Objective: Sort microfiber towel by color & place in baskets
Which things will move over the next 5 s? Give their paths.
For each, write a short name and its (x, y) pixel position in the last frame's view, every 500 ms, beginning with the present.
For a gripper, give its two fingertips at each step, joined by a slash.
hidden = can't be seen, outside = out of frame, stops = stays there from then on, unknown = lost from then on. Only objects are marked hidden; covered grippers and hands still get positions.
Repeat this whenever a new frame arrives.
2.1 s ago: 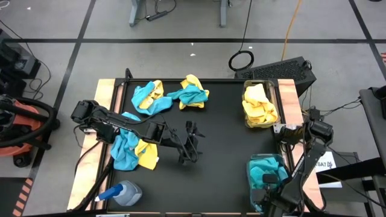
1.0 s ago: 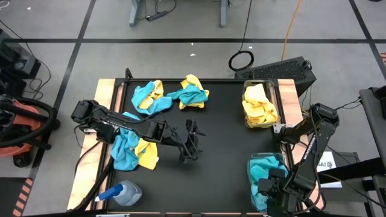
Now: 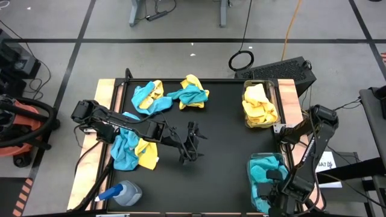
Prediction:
robot's left gripper: (207, 139)/(203, 154) (206, 139)/(202, 154) (205, 139)/(201, 154) (198, 138)/(194, 153) (174, 130)/(171, 144) (154, 133)/(152, 147) (154, 135)/(152, 148) (144, 126)/(145, 140) (132, 137)/(131, 148) (133, 136)/(132, 144) (132, 137)/(132, 137)
robot's right gripper: (267, 200)/(267, 198) (266, 199)/(266, 199) (270, 200)/(270, 196) (261, 185)/(261, 177) (239, 164)/(239, 156) (224, 166)/(224, 158) (214, 163)/(214, 155) (212, 159)/(212, 151) stops

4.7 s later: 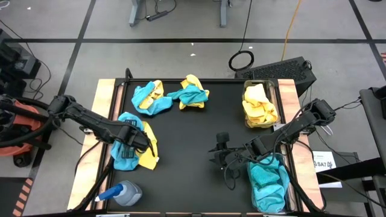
blue towel: (127, 143) (128, 139) (151, 126) (168, 129) (173, 134) (178, 136) (183, 137) (197, 142) (203, 148) (210, 159) (209, 161)
blue towel: (127, 145) (129, 142) (144, 133) (161, 135) (167, 139) (167, 141) (166, 142) (167, 150) (164, 148) stops
robot's left gripper: (132, 140)/(132, 141) (136, 131)/(136, 131) (151, 118)/(151, 118) (164, 122)/(164, 123) (172, 131)/(172, 132) (173, 133)/(172, 134) (169, 127)/(167, 136) (168, 126)/(167, 137) (191, 134)/(189, 147) (207, 142)/(202, 159) (209, 156)/(198, 172)
robot's right gripper: (210, 159)/(209, 151) (210, 159)/(209, 151) (205, 152)/(205, 145) (195, 139)/(197, 127) (183, 135)/(185, 122) (180, 132)/(180, 130) (188, 129)/(188, 129) (201, 129)/(201, 129) (207, 135)/(207, 135) (208, 140)/(208, 140) (209, 139)/(209, 139)

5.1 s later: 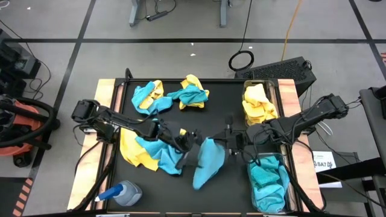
blue towel: (209, 162) (209, 153) (210, 144) (210, 137) (209, 136) (210, 144) (209, 148) (219, 156) (237, 168) (257, 174) (262, 177)
robot's left gripper: (210, 151)/(202, 168) (210, 144)/(208, 153) (209, 143)/(209, 144) (210, 138)/(210, 139) (207, 132)/(207, 133) (210, 138)/(209, 139) (211, 148)/(211, 149) (209, 145)/(208, 152) (205, 141)/(202, 153) stops
robot's right gripper: (209, 138)/(209, 138) (208, 137)/(208, 137) (214, 149)/(214, 149) (212, 151)/(212, 144) (216, 153)/(217, 138) (216, 144)/(219, 130) (210, 147)/(211, 135) (211, 145)/(211, 144) (234, 159)/(234, 159) (269, 166)/(269, 166) (270, 174)/(270, 174)

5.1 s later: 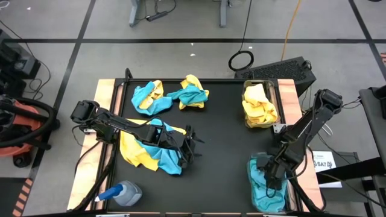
blue towel: (162, 149) (162, 149) (162, 149) (162, 149) (163, 149) (164, 149) (165, 148) (165, 148) (166, 147) (168, 146) (171, 141)
robot's left gripper: (205, 143)/(202, 155) (206, 143)/(203, 155) (206, 143)/(203, 155) (202, 144)/(199, 155) (181, 148)/(177, 158) (172, 152)/(168, 162) (175, 153)/(171, 163) (176, 156)/(174, 162) (178, 158)/(177, 159) (181, 152)/(181, 152) (182, 145)/(182, 145)
robot's right gripper: (269, 175)/(269, 175) (268, 177)/(268, 173) (270, 178)/(270, 167) (253, 169)/(253, 160) (237, 162)/(236, 154) (225, 159)/(225, 151) (220, 161)/(220, 153) (219, 162)/(219, 154) (218, 162)/(218, 154) (212, 160)/(212, 151) (201, 155)/(201, 142)

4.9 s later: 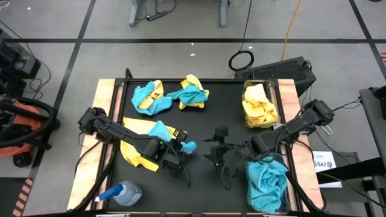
blue towel: (169, 140) (176, 144) (183, 145) (186, 146) (186, 149) (188, 150) (196, 144) (214, 152) (234, 159) (253, 166) (259, 172)
robot's left gripper: (182, 145)/(181, 145) (185, 142)/(185, 142) (191, 141)/(191, 141) (200, 145)/(200, 145) (203, 148)/(203, 148) (197, 149)/(197, 149) (188, 147)/(188, 147) (198, 144)/(194, 152) (198, 146)/(191, 157) (199, 138)/(193, 151) (199, 135)/(194, 148)
robot's right gripper: (204, 154)/(205, 141) (194, 151)/(194, 138) (192, 146)/(191, 134) (189, 154)/(186, 141) (182, 160)/(179, 150) (181, 150)/(181, 150) (196, 141)/(196, 141) (210, 148)/(210, 148) (238, 158)/(238, 158) (262, 167)/(262, 167) (266, 173)/(266, 173)

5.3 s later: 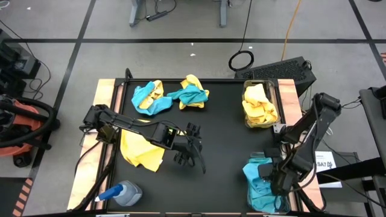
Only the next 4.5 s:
robot's left gripper: (201, 138)/(195, 150) (205, 143)/(199, 155) (216, 147)/(209, 159) (222, 150)/(214, 163) (239, 158)/(232, 171) (240, 156)/(234, 169) (239, 156)/(233, 169) stops
robot's right gripper: (266, 175)/(266, 175) (266, 176)/(266, 176) (268, 178)/(267, 173) (269, 179)/(268, 168) (268, 180)/(267, 173) (267, 175)/(267, 174) (266, 179)/(266, 179) (272, 179)/(272, 175) (265, 175)/(265, 166) (252, 175)/(252, 167)

